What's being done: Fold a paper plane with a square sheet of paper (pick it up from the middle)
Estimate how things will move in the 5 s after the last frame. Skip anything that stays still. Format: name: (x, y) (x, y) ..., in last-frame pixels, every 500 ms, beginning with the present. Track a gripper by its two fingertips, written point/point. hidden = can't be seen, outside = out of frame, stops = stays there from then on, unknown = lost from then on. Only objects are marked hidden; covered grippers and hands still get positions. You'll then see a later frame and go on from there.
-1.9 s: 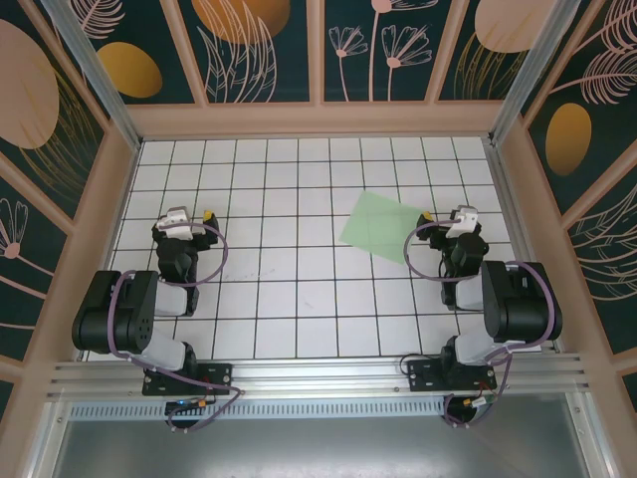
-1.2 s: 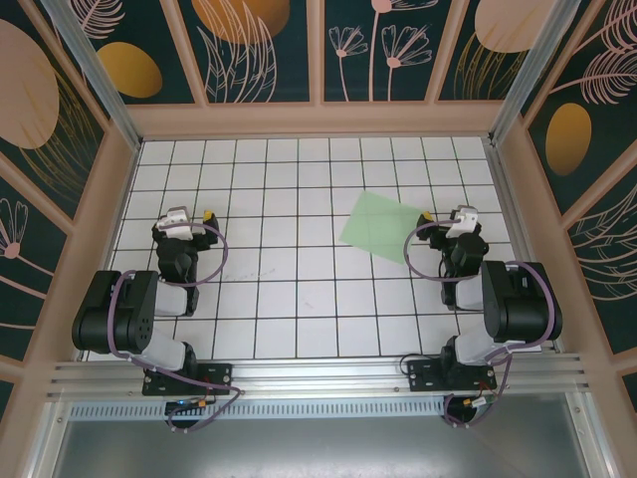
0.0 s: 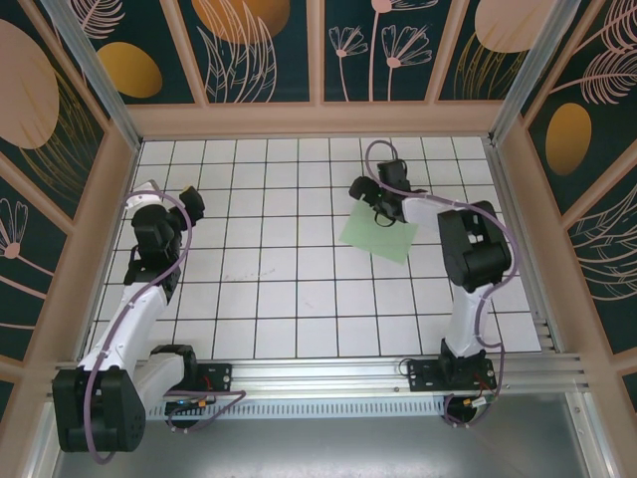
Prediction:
light green paper sheet: (382, 226) (379, 226) (350, 263) (350, 263) (350, 263) (350, 263) (350, 262) (326, 254) (322, 244) (338, 247) (346, 248)
robot's left gripper: (153, 207)/(187, 191) (165, 209)/(197, 194) (171, 209)/(202, 194) (173, 210)/(204, 194) (176, 207)/(206, 192) (177, 208)/(207, 193) (177, 209)/(207, 194) (194, 214)/(220, 201) (224, 218)/(243, 204) (241, 222)/(259, 209) (247, 220)/(267, 206)
robot's right gripper: (357, 190)/(381, 203) (345, 193)/(368, 206) (306, 234)/(336, 243) (330, 248)/(363, 253) (333, 258)/(366, 262) (335, 260)/(366, 262) (339, 259)/(363, 261) (321, 250)/(329, 252) (323, 237)/(330, 241) (343, 242)/(355, 246) (349, 242)/(360, 246)

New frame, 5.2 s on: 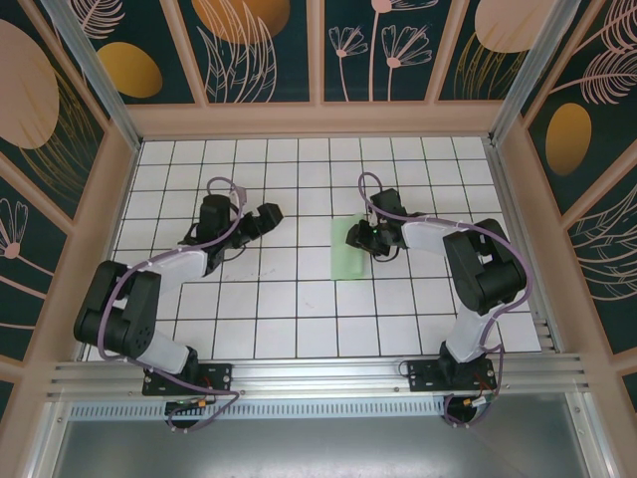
robot's left gripper: (261, 224)/(281, 213) (314, 226)/(319, 223) (328, 237)/(329, 237) (328, 250)/(328, 249) (327, 246)/(328, 246) (327, 246)/(328, 246) (314, 222)/(321, 220) (311, 230)/(318, 227) (314, 233)/(322, 230) (310, 236)/(318, 233) (316, 237)/(322, 234)
robot's right gripper: (351, 242)/(361, 246) (353, 240)/(363, 244) (341, 241)/(349, 244) (337, 244)/(345, 248) (337, 243)/(352, 248) (338, 251)/(350, 254) (342, 252)/(351, 254) (344, 251)/(352, 254) stops

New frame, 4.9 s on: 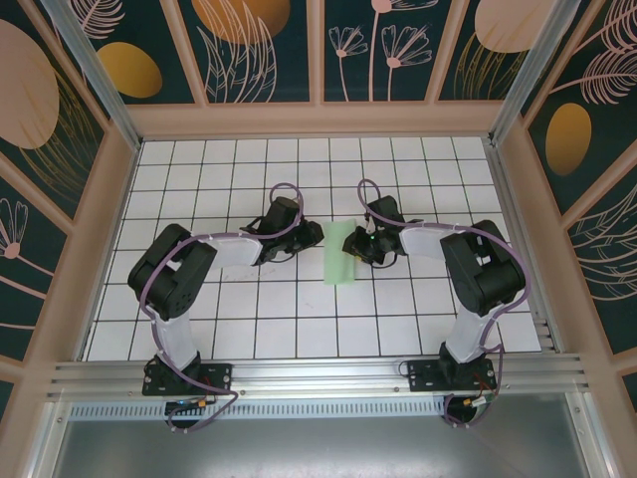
robot's left gripper: (313, 237)/(320, 234) (327, 239)/(330, 237) (326, 238)/(329, 237) (319, 229)/(322, 228) (324, 238)/(326, 237) (327, 238)/(329, 237) (329, 241)/(331, 241) stops
robot's right gripper: (347, 251)/(353, 255) (347, 251)/(353, 255) (347, 252)/(353, 255) (346, 252)/(353, 256) (346, 252)/(353, 256) (346, 253)/(353, 256) (346, 253)/(353, 256) (346, 253)/(353, 256) (354, 245)/(368, 251) (345, 240)/(345, 240) (345, 248)/(345, 248)

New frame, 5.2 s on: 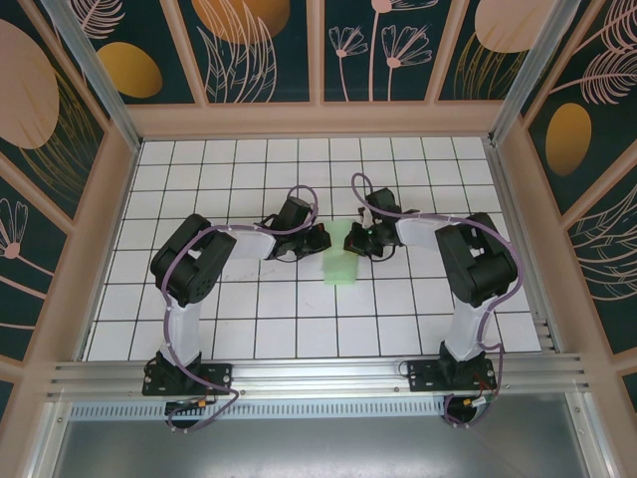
robot's right gripper: (347, 249)/(347, 249) (361, 251)/(361, 251) (343, 236)/(343, 236) (355, 238)/(355, 238) (344, 226)/(344, 226) (350, 227)/(350, 227) (368, 210)/(368, 210) (344, 250)/(344, 250) (349, 265)/(349, 265) (355, 277)/(355, 277) (360, 267)/(360, 267)

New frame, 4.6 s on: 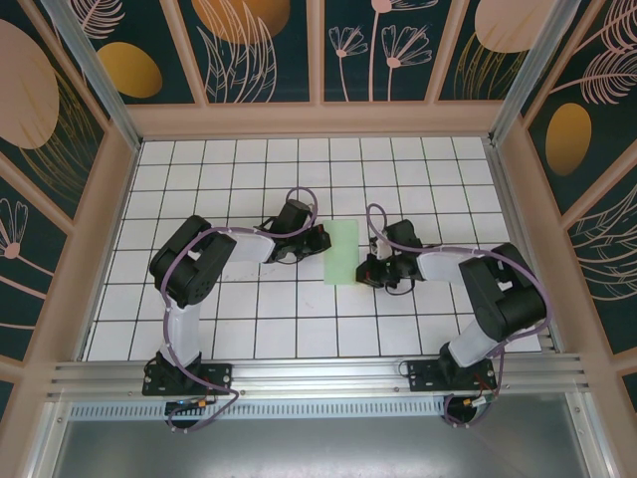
light green paper sheet: (341, 253) (339, 254) (338, 250) (332, 249) (325, 248) (319, 247) stops
robot's left gripper: (327, 244)/(327, 244) (327, 243)/(328, 242) (314, 225)/(322, 222) (270, 238)/(293, 226) (261, 240)/(285, 231) (295, 249)/(305, 245) (312, 255)/(316, 253) (315, 259)/(318, 258) stops
robot's right gripper: (356, 280)/(356, 280) (360, 260)/(360, 260) (350, 270)/(350, 271) (327, 273)/(327, 273) (306, 259)/(307, 259) (331, 249)/(331, 249) (326, 253)/(327, 253) (323, 255)/(324, 255) stops

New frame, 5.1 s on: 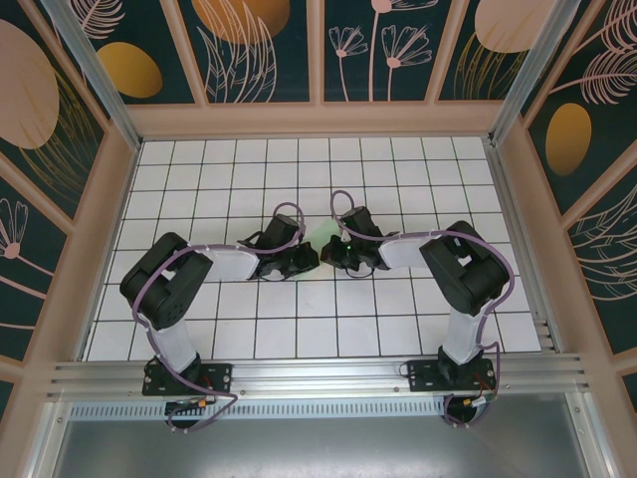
light green paper sheet: (316, 248) (317, 248) (321, 245) (326, 243) stops
robot's left gripper: (316, 263)/(318, 263) (315, 264)/(316, 264) (315, 264)/(316, 263) (315, 264)/(316, 263) (315, 264)/(316, 264) (315, 264)/(316, 264) (315, 264)/(316, 263) (322, 254)/(324, 254) (327, 256)/(328, 255) (323, 262)/(324, 261) (318, 268)/(318, 268)
robot's right gripper: (322, 258)/(322, 258) (325, 256)/(325, 256) (348, 240)/(348, 240) (356, 229)/(356, 229) (345, 240)/(345, 240) (366, 228)/(366, 229) (336, 240)/(337, 240) (338, 248)/(338, 248) stops

